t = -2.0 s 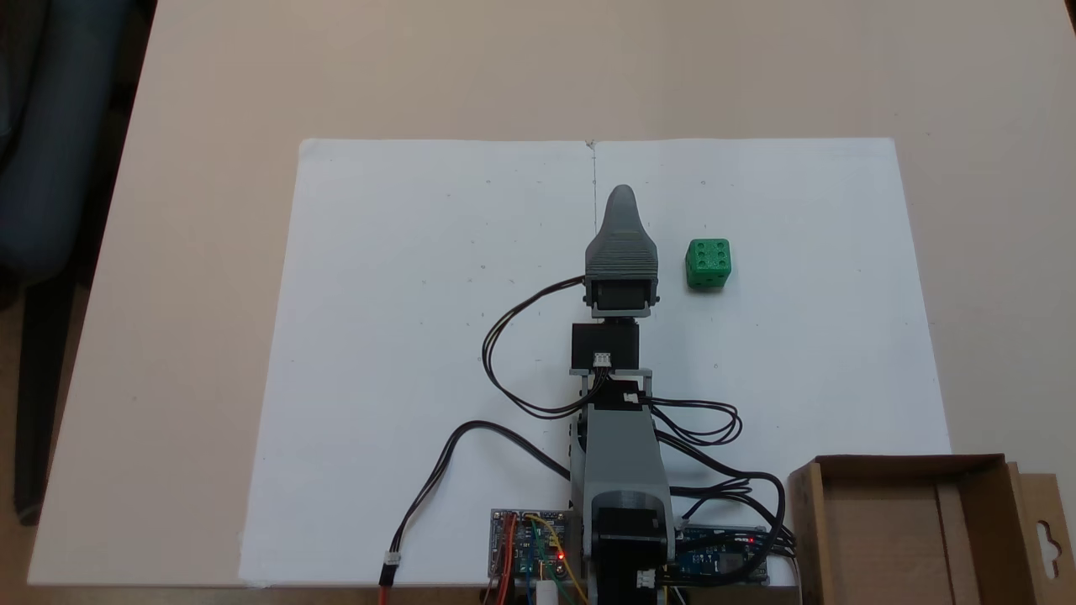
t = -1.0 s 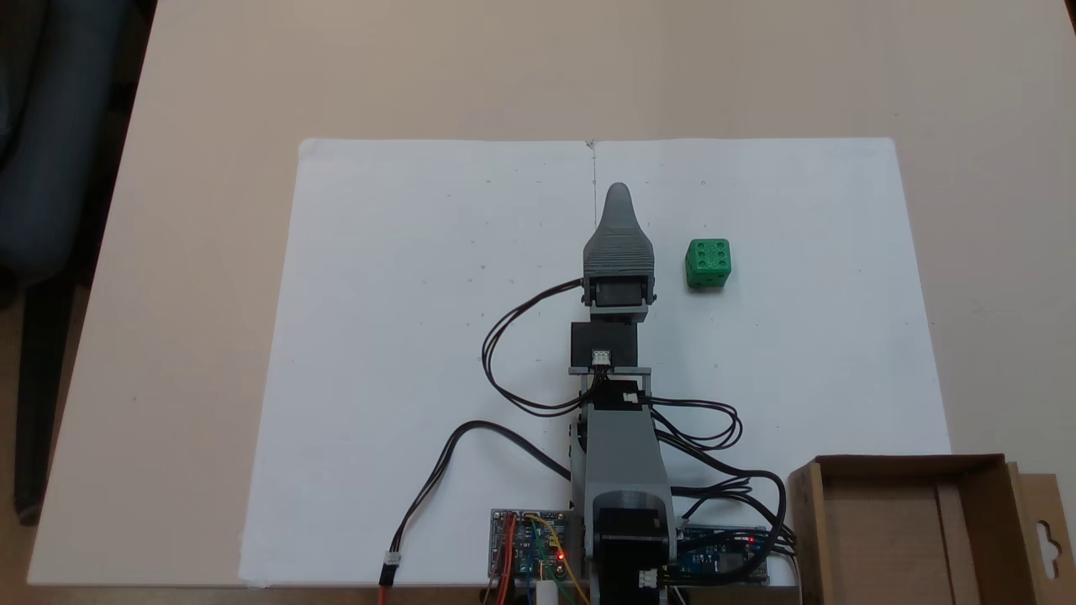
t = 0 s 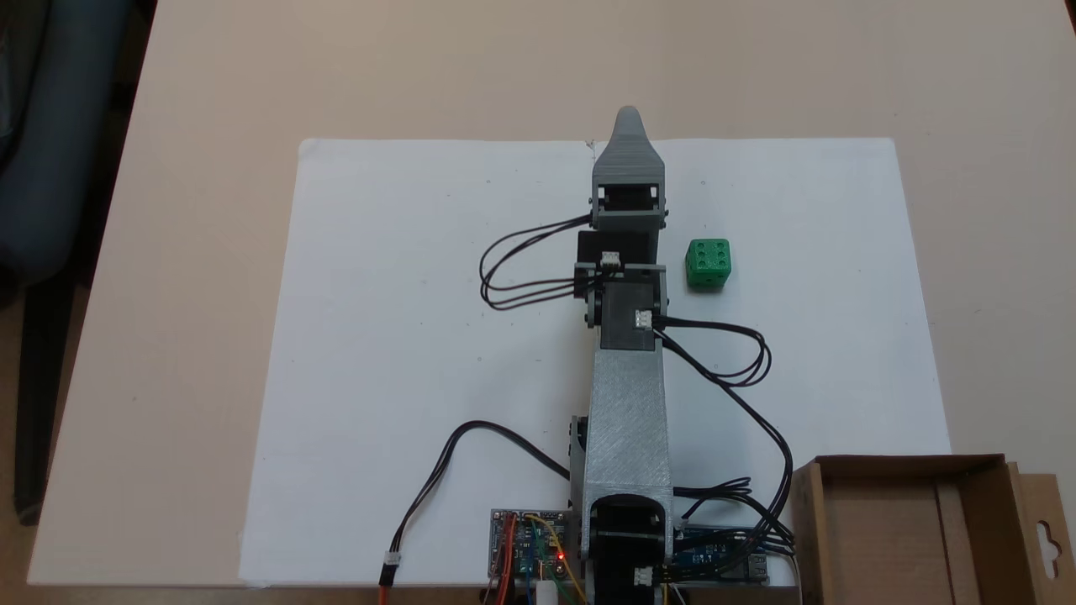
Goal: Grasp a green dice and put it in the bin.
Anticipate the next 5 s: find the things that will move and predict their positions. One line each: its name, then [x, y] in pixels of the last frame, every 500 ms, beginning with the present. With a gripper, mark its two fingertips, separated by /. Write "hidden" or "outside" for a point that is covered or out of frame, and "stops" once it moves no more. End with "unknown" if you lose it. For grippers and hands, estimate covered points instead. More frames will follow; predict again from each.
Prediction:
gray robot gripper: [629, 108]/[627, 123] [623, 152]/[622, 168] [632, 199]/[631, 217] [651, 249]/[647, 267] [674, 245]/[666, 271] [697, 242]/[685, 274] [713, 235]/[697, 274] [724, 226]/[703, 272] [736, 217]/[710, 269] [726, 224]/[701, 279] [714, 234]/[690, 290]

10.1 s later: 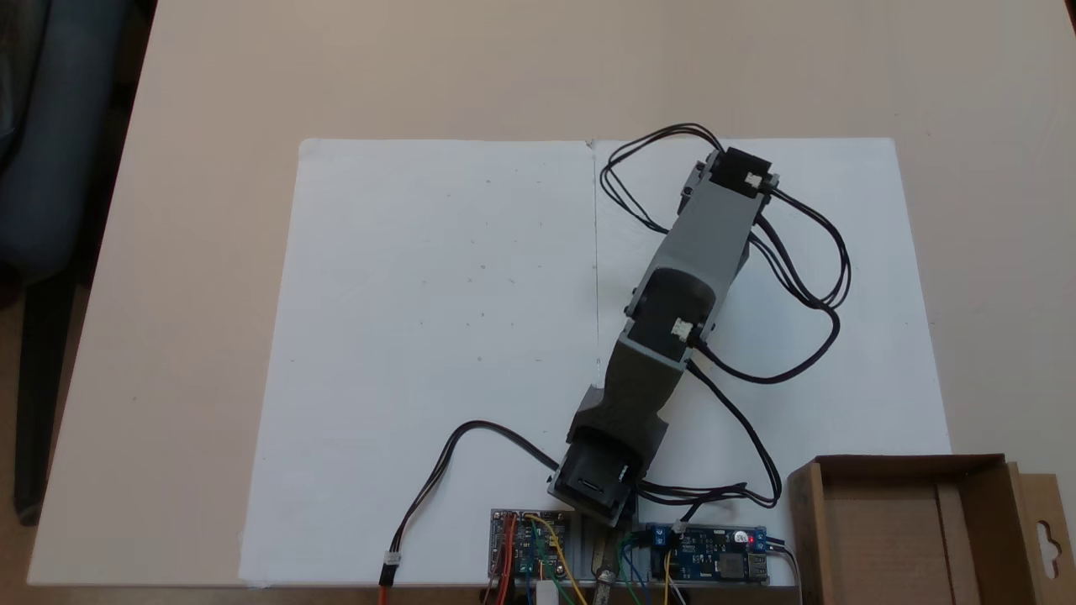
gray robot gripper: [704, 240]/[689, 277] [710, 193]/[696, 232] [867, 311]/[834, 328] [944, 457]/[896, 455] [960, 448]/[901, 450] [963, 300]/[906, 326] [918, 146]/[871, 194] [715, 14]/[705, 65] [662, 70]/[660, 87] [651, 128]/[649, 142] [642, 154]/[640, 168]

